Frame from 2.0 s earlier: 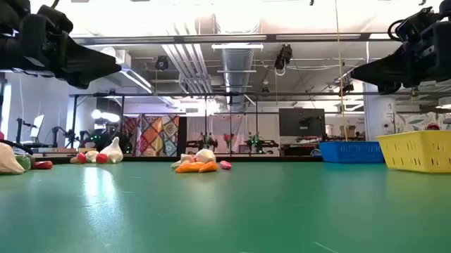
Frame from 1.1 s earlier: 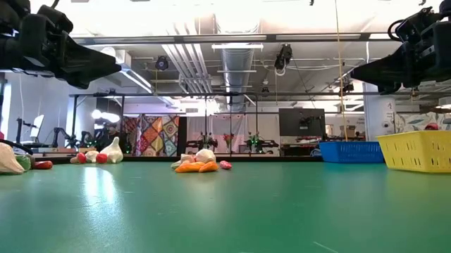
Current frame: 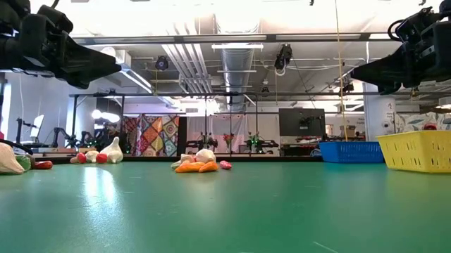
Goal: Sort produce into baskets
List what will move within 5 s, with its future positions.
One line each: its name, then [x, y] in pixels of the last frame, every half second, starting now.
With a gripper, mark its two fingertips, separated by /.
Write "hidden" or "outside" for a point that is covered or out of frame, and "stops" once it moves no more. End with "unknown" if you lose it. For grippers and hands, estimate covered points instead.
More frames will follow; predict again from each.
robot's left gripper: [120, 68]/[116, 62] [120, 68]/[116, 62] [120, 68]/[116, 62] [120, 68]/[116, 62] [120, 68]/[116, 62] [119, 67]/[121, 71] [112, 13]/[107, 5] [117, 72]/[123, 68] [101, 108]/[116, 107] [102, 125]/[118, 129] [106, 134]/[119, 141]

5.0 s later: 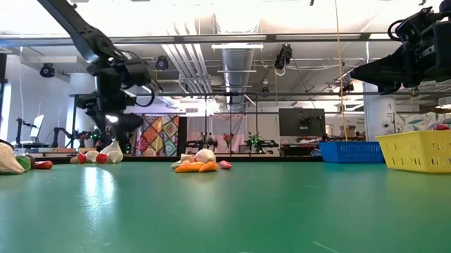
large white garlic bulb: [111, 152] [111, 152] [110, 152] [109, 152] [109, 152] [109, 152] [109, 151] [117, 142] [125, 133] [147, 37] hidden
robot's left gripper: [106, 134]/[119, 141] [115, 144]/[125, 150] [111, 141]/[118, 144] [107, 137]/[117, 141] [109, 140]/[114, 143] [109, 140]/[113, 142] [110, 139]/[116, 143] [109, 140]/[113, 142] [128, 119]/[129, 119] [134, 15]/[133, 14] outside

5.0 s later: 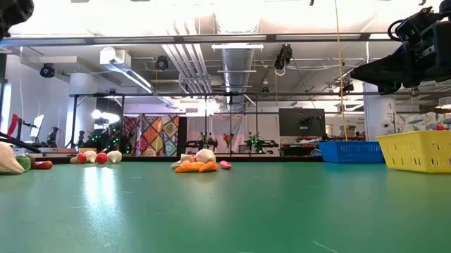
robot's left gripper: outside outside outside outside outside outside outside [33, 106]/[20, 108] [11, 145]/outside [3, 158]/outside outside

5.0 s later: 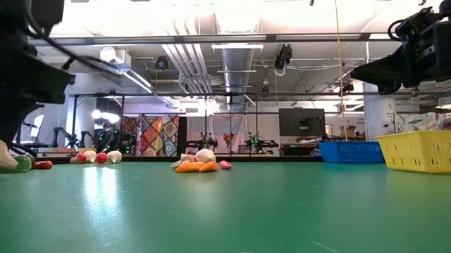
robot's left gripper: outside outside outside outside outside outside outside outside outside [61, 85]/[26, 72] [200, 115]/[207, 110]

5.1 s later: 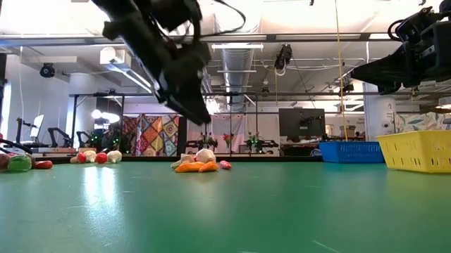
beige mushroom: [187, 160] [185, 160] [156, 164] stops
red radish: [194, 160] hidden [163, 160] stops
robot's left gripper: [202, 124]/[209, 123] [201, 151]/[210, 153] [189, 164]/[200, 165] [195, 162]/[205, 160] [195, 160]/[200, 162] [204, 141]/[206, 142] [100, 92]/[89, 84] outside outside [18, 97]/[3, 94] [101, 130]/[107, 134]

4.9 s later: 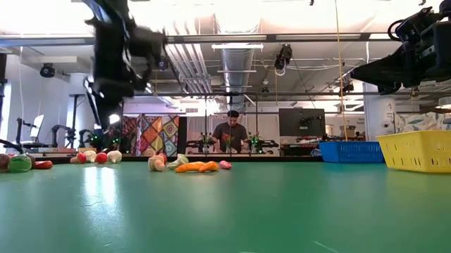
red radish: [101, 158] [101, 158] [101, 158] [100, 158] [92, 158] stops
robot's left gripper: [101, 126]/[105, 130] [110, 141]/[121, 145] [112, 154]/[124, 159] [112, 156]/[120, 159] [117, 146]/[121, 148] [63, 83]/[63, 79] outside outside outside [89, 101]/[101, 104] [75, 131]/[91, 133]

